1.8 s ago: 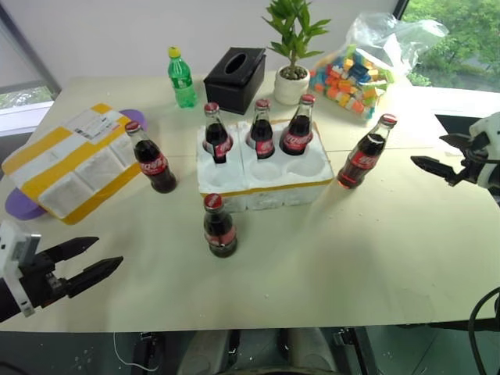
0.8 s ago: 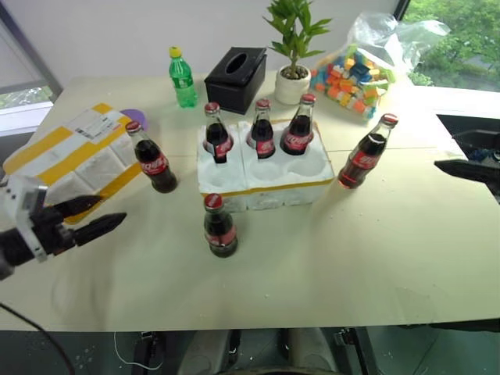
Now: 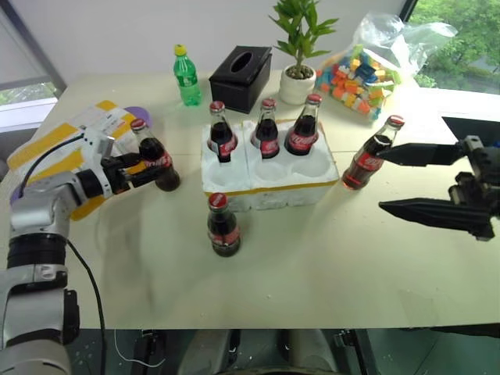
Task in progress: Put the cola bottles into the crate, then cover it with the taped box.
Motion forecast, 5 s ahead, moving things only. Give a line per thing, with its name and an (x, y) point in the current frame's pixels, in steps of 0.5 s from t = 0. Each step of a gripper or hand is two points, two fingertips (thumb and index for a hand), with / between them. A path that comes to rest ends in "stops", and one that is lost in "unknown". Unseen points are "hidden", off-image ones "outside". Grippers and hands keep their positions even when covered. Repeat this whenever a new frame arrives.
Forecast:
glass cola bottle: (153, 159) (157, 137) (162, 114) (205, 118) (221, 143) (222, 158) (222, 162) stops
left gripper: (145, 156)/(169, 168) (155, 133)/(177, 150) (164, 110)/(184, 132) (206, 113)/(225, 135) (223, 133)/(240, 161) (213, 138)/(222, 170) (164, 170)/(159, 209) (201, 202)/(207, 240) (190, 203)/(195, 241) (166, 186)/(166, 227) (163, 190)/(162, 231)
right gripper: (376, 155)/(378, 204) (363, 158)/(363, 205) (350, 162)/(348, 206) (351, 169)/(345, 210) (354, 172)/(346, 210) (335, 172)/(330, 212) (289, 190)/(291, 232) (299, 184)/(303, 227) (288, 193)/(288, 234) (234, 208)/(230, 245) (220, 206)/(211, 245)

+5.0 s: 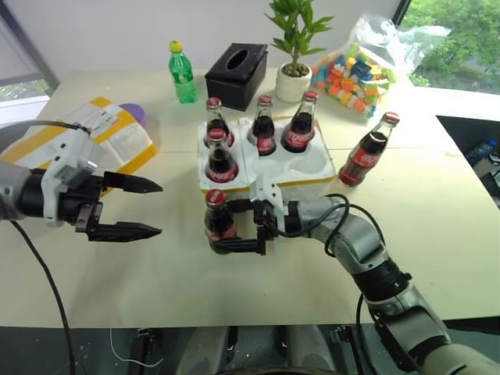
glass cola bottle: (222, 227) (234, 212) (253, 167) (267, 147) (270, 158) stops
glass cola bottle: (366, 154) (366, 154) (366, 154) (366, 154) (366, 154) (367, 149) (369, 126) (371, 103) (342, 108) (322, 138) (310, 155)
left gripper: (163, 190)/(162, 231) (163, 183)/(162, 224) (169, 178)/(169, 219) (175, 172)/(176, 213) (185, 159)/(189, 200) (194, 146)/(202, 188) (193, 147)/(201, 188) (191, 147)/(201, 189) (190, 149)/(200, 189) (190, 149)/(200, 190) (164, 147)/(181, 187)
right gripper: (220, 206)/(211, 245) (234, 202)/(224, 231) (251, 162)/(241, 186) (282, 131)/(265, 154) (348, 134)/(320, 154) (398, 151)/(365, 159) (386, 126)/(355, 134) (374, 101)/(346, 108) (338, 106)/(312, 115) (321, 128)/(295, 144) (337, 129)/(321, 157)
human hand: outside outside outside outside outside (490, 143)/(492, 153) (476, 136)/(480, 147) (462, 130)/(468, 141) (448, 123)/(453, 133) outside outside

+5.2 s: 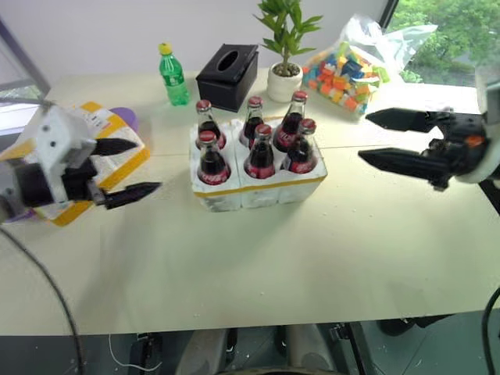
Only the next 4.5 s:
white foam box with yellow tape: (80, 159) (80, 159) (80, 159) (82, 155) (76, 133) (134, 89) (236, 64) (270, 90) (272, 120) (270, 130)
left gripper: (138, 145)/(162, 184) (0, 219)/(15, 236) (20, 187)/(48, 208) (37, 187)/(55, 202) (28, 163)/(43, 176) (61, 105)/(75, 122) (146, 65)/(157, 85) (194, 88)/(201, 107) (194, 103)/(199, 127) (159, 102)/(165, 147)
right gripper: (365, 117)/(358, 153) (338, 127)/(337, 165) (345, 130)/(345, 174) (356, 129)/(357, 177) (369, 132)/(367, 177) (376, 136)/(371, 177) (376, 135)/(368, 173) (375, 130)/(363, 165) (373, 132)/(361, 166) (373, 137)/(362, 171)

